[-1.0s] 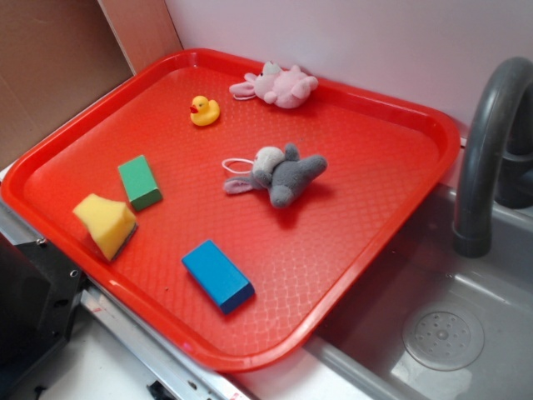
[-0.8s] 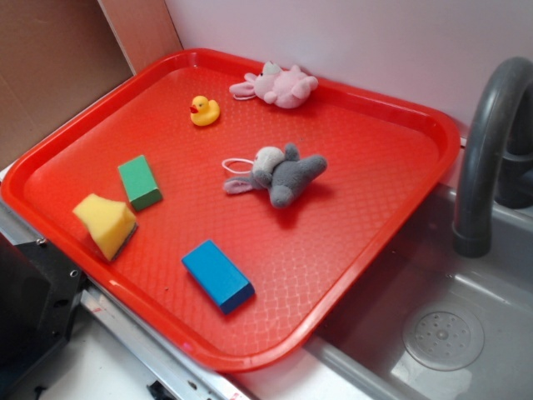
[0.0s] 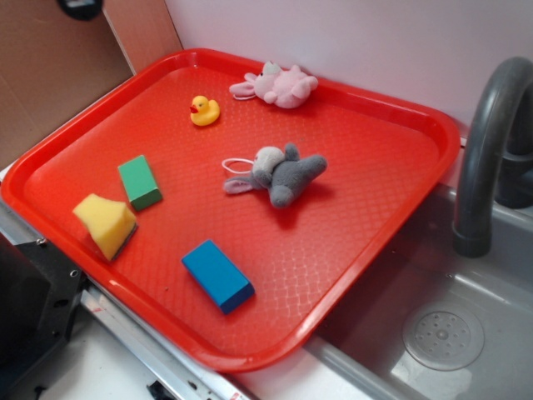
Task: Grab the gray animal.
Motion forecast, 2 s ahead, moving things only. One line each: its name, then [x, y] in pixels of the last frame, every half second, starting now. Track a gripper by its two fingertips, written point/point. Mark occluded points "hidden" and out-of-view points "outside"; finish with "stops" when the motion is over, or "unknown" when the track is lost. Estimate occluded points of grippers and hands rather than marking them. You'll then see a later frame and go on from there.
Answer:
gray plush bunny: [279, 175] [279, 175] [279, 175] [272, 171] [234, 125]
robot's right gripper: outside/[100, 4] [244, 47]/[205, 93] [278, 140]/[241, 177] [280, 171]/[242, 204] [229, 118]/[220, 151]

